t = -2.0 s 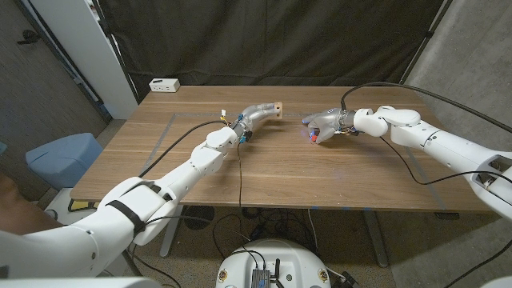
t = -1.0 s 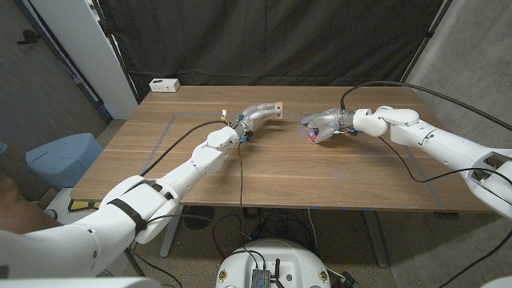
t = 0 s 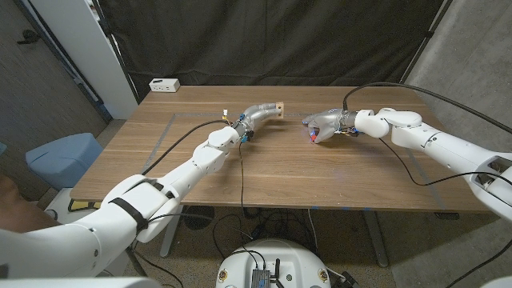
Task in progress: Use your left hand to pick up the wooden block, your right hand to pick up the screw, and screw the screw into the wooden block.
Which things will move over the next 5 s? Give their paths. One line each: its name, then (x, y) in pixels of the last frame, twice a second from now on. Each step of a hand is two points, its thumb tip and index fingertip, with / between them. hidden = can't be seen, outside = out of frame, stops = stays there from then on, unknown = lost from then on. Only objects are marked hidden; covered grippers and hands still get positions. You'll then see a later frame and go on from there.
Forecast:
wooden block with holes: (279, 110) (280, 111) (281, 111) (283, 110) (285, 110) (287, 110) (291, 110) (295, 110) (300, 110) (303, 111) (305, 111)
red screw: (313, 138) (313, 134) (314, 129) (314, 122) (315, 116) (318, 108) (320, 102) (321, 95) (322, 89) (319, 88) (316, 89)
left hand: (280, 112)/(275, 106) (280, 113)/(276, 107) (281, 112)/(277, 107) (283, 111)/(278, 106) (285, 111)/(280, 105) (286, 111)/(282, 105) (290, 111)/(286, 106) (296, 112)/(291, 106) (301, 112)/(295, 106) (304, 112)/(299, 107) (307, 113)/(301, 107)
right hand: (316, 142)/(312, 134) (316, 138)/(313, 130) (316, 133)/(314, 125) (315, 127)/(316, 118) (315, 120)/(318, 112) (316, 113)/(322, 105) (317, 105)/(323, 99) (318, 98)/(324, 93) (318, 91)/(324, 86) (315, 91)/(322, 87) (313, 92)/(319, 87)

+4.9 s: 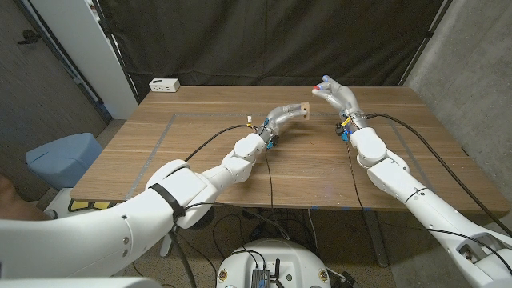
wooden block with holes: (305, 111) (308, 112) (310, 112) (312, 112) (314, 113) (314, 113) stops
left hand: (306, 113)/(301, 107) (309, 114)/(303, 108) (312, 114)/(306, 108) (314, 114)/(308, 108) (315, 115)/(310, 109) (316, 115)/(310, 109) (315, 116)/(310, 109) (316, 115)/(311, 110) (317, 115)/(312, 110) stops

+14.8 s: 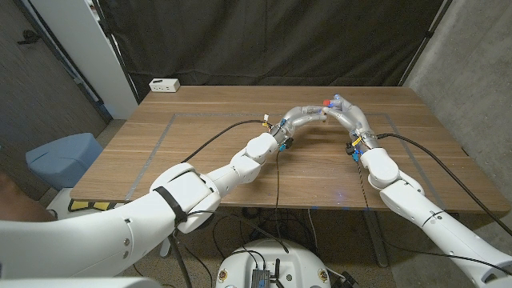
right hand: (324, 110)/(330, 104) (324, 109)/(330, 103) (324, 108)/(329, 101) (323, 107)/(328, 98) (325, 105)/(329, 95) (327, 103)/(332, 93) (329, 101)/(334, 91) (331, 99)/(335, 89) (332, 99)/(335, 89) (333, 101)/(333, 92) (334, 103)/(332, 93)

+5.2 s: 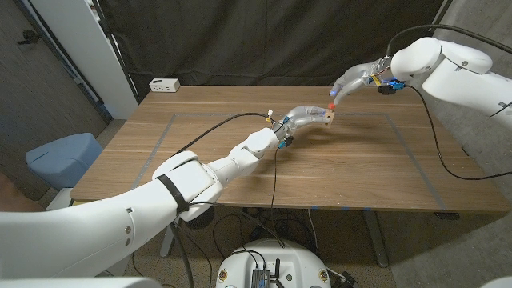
right hand: (335, 104)/(332, 94) (337, 106)/(332, 96) (338, 110)/(332, 99) (338, 111)/(333, 101) (338, 111)/(333, 103) stops

